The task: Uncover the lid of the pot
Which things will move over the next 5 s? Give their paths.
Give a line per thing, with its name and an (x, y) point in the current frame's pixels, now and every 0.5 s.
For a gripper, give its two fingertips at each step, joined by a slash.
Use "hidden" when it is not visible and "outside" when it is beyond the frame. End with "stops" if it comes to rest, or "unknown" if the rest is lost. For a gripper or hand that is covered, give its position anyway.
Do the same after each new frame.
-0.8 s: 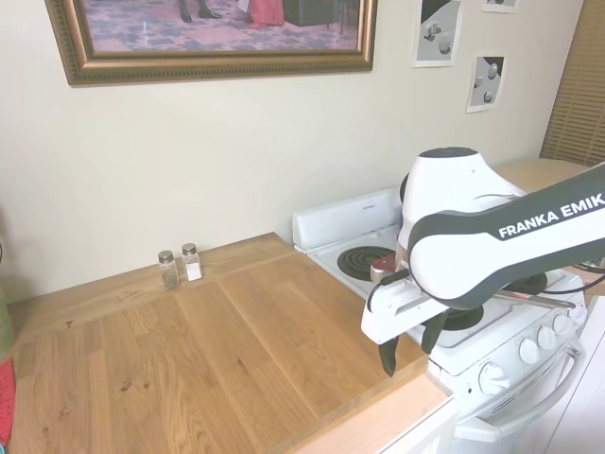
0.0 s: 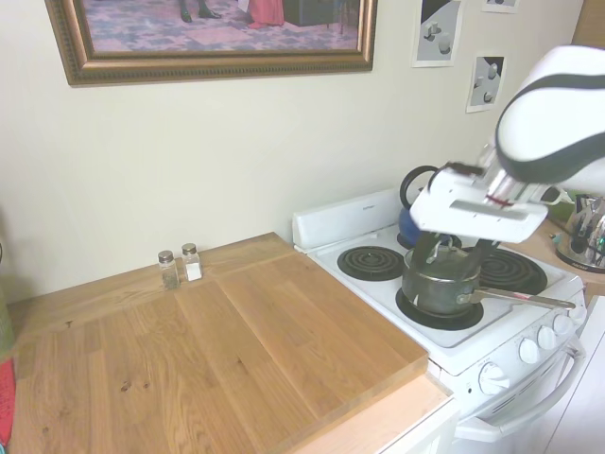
glass pot lid with metal handle: (442, 261) (442, 261) (442, 261) (442, 261) (442, 261) (442, 258) (411, 230) (314, 280) (253, 316) (253, 327) (258, 331)
robot gripper: (416, 268)/(458, 279) (421, 246)/(464, 260) (425, 232)/(465, 247) (427, 238)/(455, 248) (434, 240)/(451, 246) (441, 240)/(448, 240) (408, 208)/(414, 209) (310, 261)/(317, 259) (248, 299)/(255, 297) (248, 312)/(256, 310) (254, 317)/(262, 315)

